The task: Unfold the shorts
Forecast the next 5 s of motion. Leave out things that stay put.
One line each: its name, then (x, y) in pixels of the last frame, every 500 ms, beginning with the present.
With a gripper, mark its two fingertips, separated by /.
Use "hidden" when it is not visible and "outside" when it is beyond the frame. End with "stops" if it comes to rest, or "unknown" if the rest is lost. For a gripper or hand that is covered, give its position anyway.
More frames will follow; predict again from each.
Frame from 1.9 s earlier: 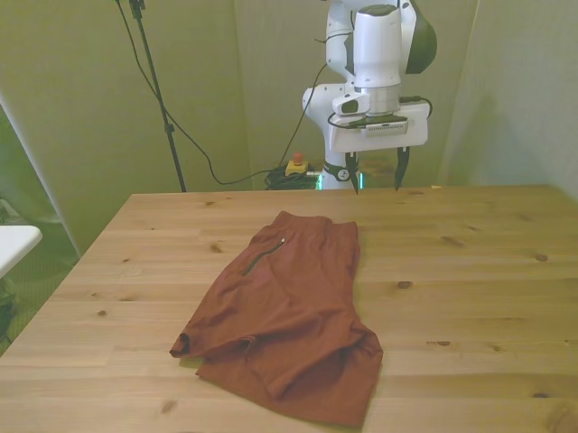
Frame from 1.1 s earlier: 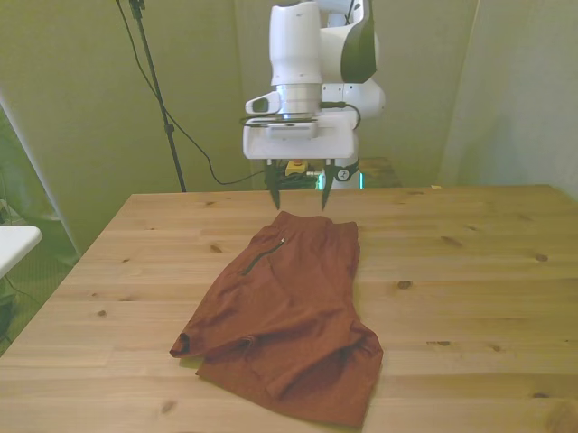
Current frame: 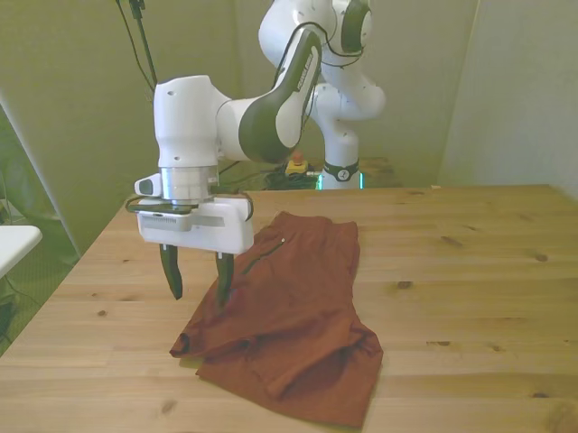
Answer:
rust brown shorts: (291, 323) (291, 323) (291, 323) (291, 323) (291, 323) (297, 325) (302, 329) (318, 332) (344, 336) (355, 342) (356, 345)
gripper: (182, 293)/(221, 301) (170, 318)/(206, 331) (172, 330)/(203, 341) (183, 337)/(200, 342) (192, 340)/(193, 341) (207, 322)/(207, 322) (298, 268)/(298, 268) (444, 275)/(444, 275) (514, 338)/(514, 338) (535, 356)/(535, 356) (511, 350)/(527, 347)

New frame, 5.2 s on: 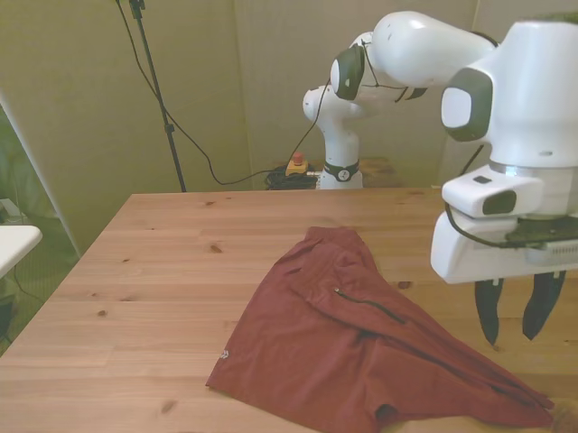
rust brown shorts: (357, 347) (357, 347) (357, 347) (357, 347) (357, 347) (357, 347) (357, 347) (357, 347) (365, 345) (379, 340) (393, 336)
gripper: (494, 334)/(520, 331) (412, 278)/(461, 275) (341, 249)/(393, 242) (299, 266)/(341, 247) (280, 274)/(320, 255) (287, 288)/(326, 269) (295, 289)/(323, 275) (303, 289)/(315, 283) (330, 263)/(330, 263) (472, 237)/(472, 237) (461, 243)/(461, 243)

